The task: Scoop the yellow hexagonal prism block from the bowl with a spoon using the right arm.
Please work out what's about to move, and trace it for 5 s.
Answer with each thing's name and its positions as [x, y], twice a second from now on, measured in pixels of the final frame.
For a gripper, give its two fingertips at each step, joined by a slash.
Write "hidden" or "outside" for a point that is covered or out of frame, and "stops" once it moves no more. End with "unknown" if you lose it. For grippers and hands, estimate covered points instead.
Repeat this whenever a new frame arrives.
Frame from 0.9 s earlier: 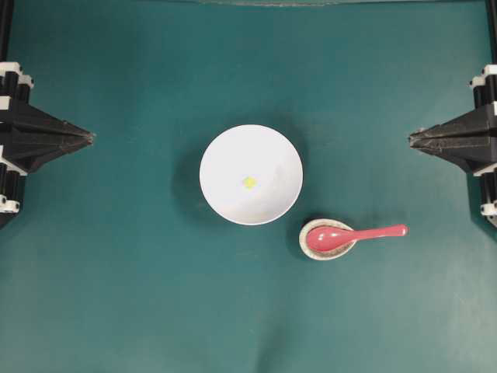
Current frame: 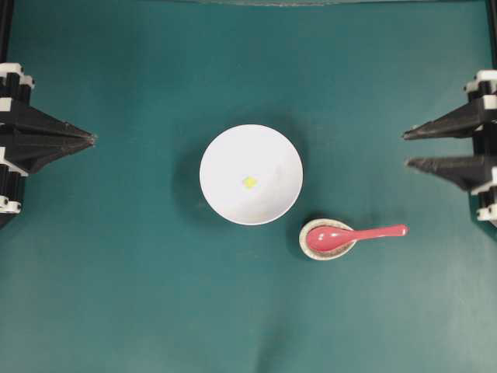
red spoon: [349, 236] [349, 236] [349, 236] [349, 236] [349, 236] [348, 236] [346, 235] [343, 237] [335, 218] [326, 193] [318, 169]
robot's right gripper: [414, 177]/[409, 125] [373, 210]/[367, 160] [362, 231]/[357, 186] [368, 246]/[364, 204] [369, 250]/[366, 209] [370, 250]/[367, 211] [368, 245]/[366, 217] [364, 248]/[361, 221] [370, 257]/[365, 230] [362, 229]/[359, 201] [343, 178]/[346, 151]

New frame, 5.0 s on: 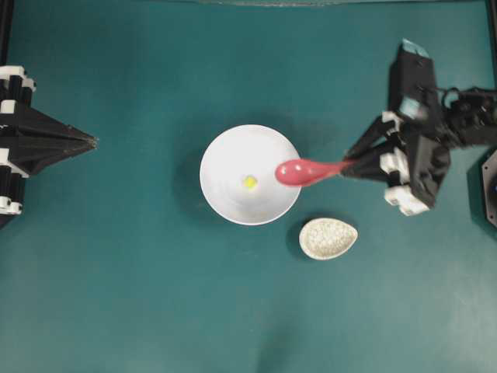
red spoon: [318, 169] [308, 170] [298, 170] [291, 174] [284, 176] [273, 173] [260, 167] [249, 162] [248, 153] [250, 129] [252, 120]
yellow hexagonal block: [249, 182] [249, 182] [249, 182] [249, 182] [245, 181] [235, 177] [223, 171] [213, 166] [217, 157] [222, 134] [228, 122]
robot's right gripper: [344, 179]/[346, 152] [314, 171]/[319, 147] [306, 171]/[312, 146] [298, 176]/[304, 152] [291, 181]/[297, 157] [276, 176]/[282, 152] [262, 169]/[268, 145] [254, 165]/[260, 140] [253, 159]/[260, 134] [264, 137]/[270, 109] [282, 134]/[288, 104]

